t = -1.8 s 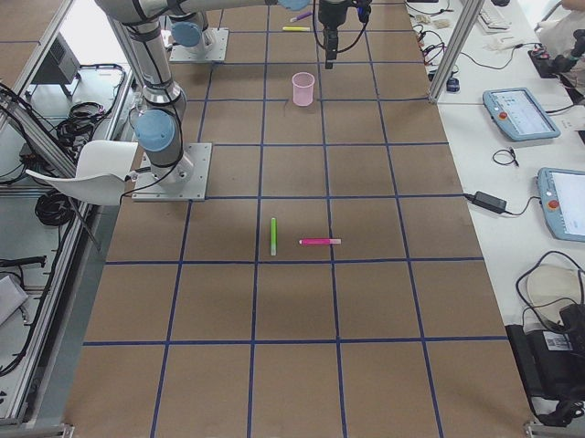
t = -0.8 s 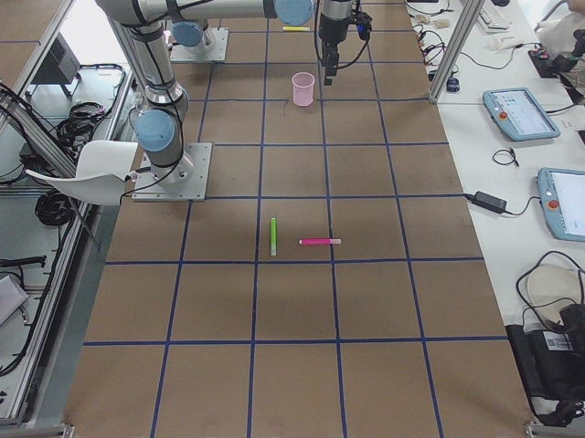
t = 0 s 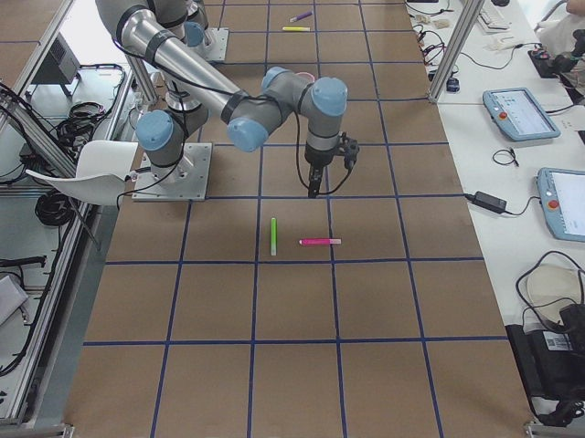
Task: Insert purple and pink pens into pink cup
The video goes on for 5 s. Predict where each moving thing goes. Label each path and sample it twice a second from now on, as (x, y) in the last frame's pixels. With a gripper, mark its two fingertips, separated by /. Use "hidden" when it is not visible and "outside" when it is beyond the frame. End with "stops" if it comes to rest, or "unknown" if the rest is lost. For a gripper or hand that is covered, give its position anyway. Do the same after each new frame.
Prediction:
pink pen: (320, 242) (320, 242) (320, 242) (320, 242) (320, 242) (320, 240) (321, 237) (325, 186) (331, 122) (317, 75) (309, 70)
right gripper: (313, 198)/(314, 192) (309, 227)/(309, 220) (306, 246)/(306, 238) (306, 247)/(306, 239) (305, 247)/(305, 241) (304, 244)/(304, 239) (304, 241)/(304, 236) (307, 187)/(308, 183) (312, 119)/(314, 116) (305, 69)/(307, 66) (300, 60)/(302, 57)

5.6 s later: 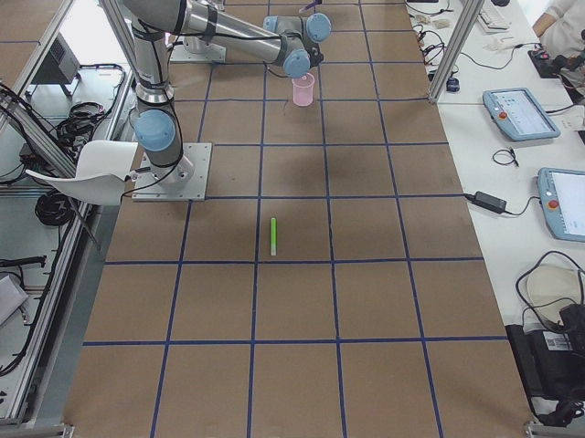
purple pen: (309, 6) hidden hidden hidden hidden hidden (307, 75) (306, 79) (306, 84) stops
right gripper: (298, 69)/(300, 67) (304, 79)/(306, 74) (312, 82)/(313, 76) (320, 83)/(321, 78) stops
left gripper: (315, 4)/(316, 1) outside outside outside outside outside (315, 68)/(316, 65) (316, 69)/(317, 65) (318, 71)/(318, 66) (318, 71)/(319, 67) outside

